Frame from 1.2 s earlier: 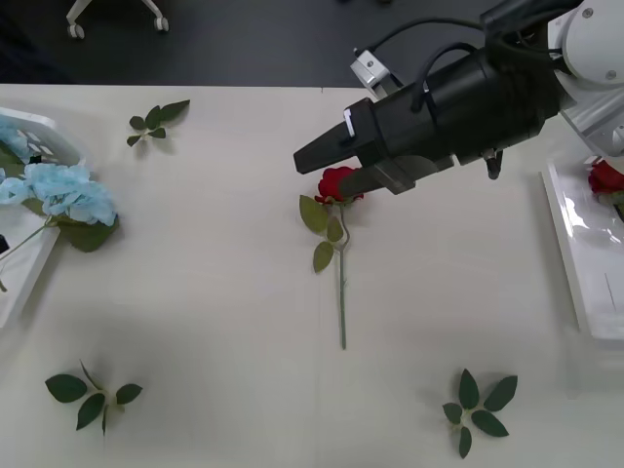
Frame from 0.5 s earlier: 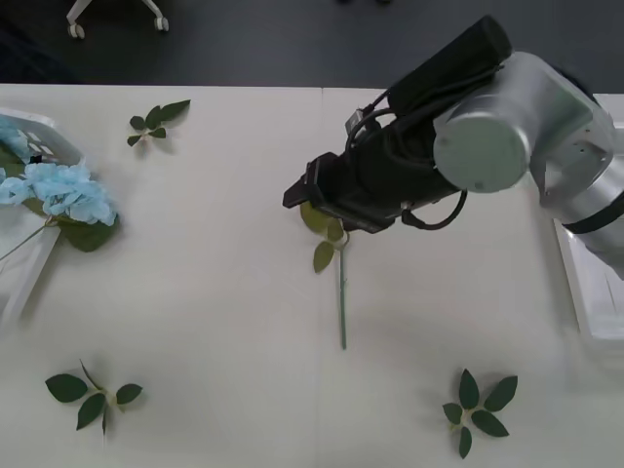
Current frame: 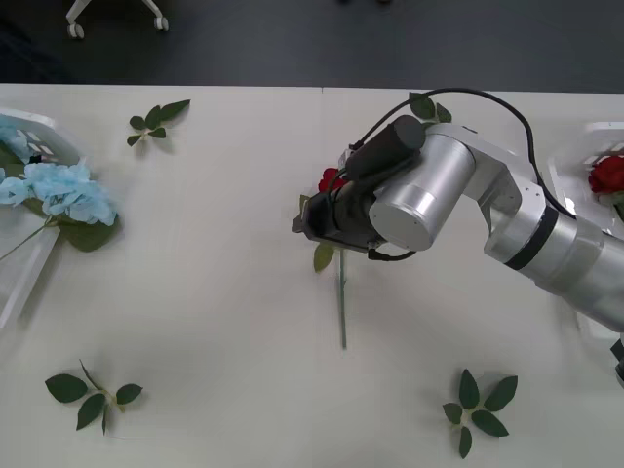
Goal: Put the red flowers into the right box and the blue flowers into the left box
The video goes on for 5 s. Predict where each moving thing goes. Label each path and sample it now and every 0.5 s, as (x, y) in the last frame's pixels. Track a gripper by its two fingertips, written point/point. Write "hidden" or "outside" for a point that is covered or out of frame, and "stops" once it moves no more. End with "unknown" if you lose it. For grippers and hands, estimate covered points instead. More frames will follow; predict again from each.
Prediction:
red rose with stem: (334, 244) (334, 244) (334, 244) (335, 244) (336, 245) (330, 242) (323, 234) (398, 188) (485, 159) (577, 166) (621, 182)
robot's left gripper: outside outside outside (38, 198)/(6, 199) (60, 243)/(37, 218) (62, 276)/(52, 224) (89, 292)/(86, 231) (81, 295)/(75, 221) stops
robot's right gripper: (297, 226)/(344, 238) (311, 233)/(357, 243) (317, 242)/(361, 250) (308, 228)/(351, 237) (323, 228)/(347, 231) (339, 228)/(340, 228) (334, 220)/(335, 220) (396, 176)/(396, 176) (486, 119)/(487, 119) (592, 150)/(593, 150) outside

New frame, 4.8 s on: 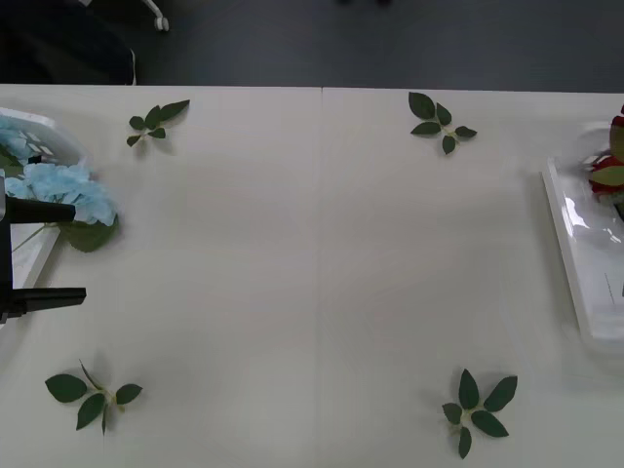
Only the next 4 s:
robot's right gripper: outside outside outside outside outside (620, 165)/outside (478, 189)/(488, 159) (513, 220)/(506, 183) (557, 260)/(546, 218)

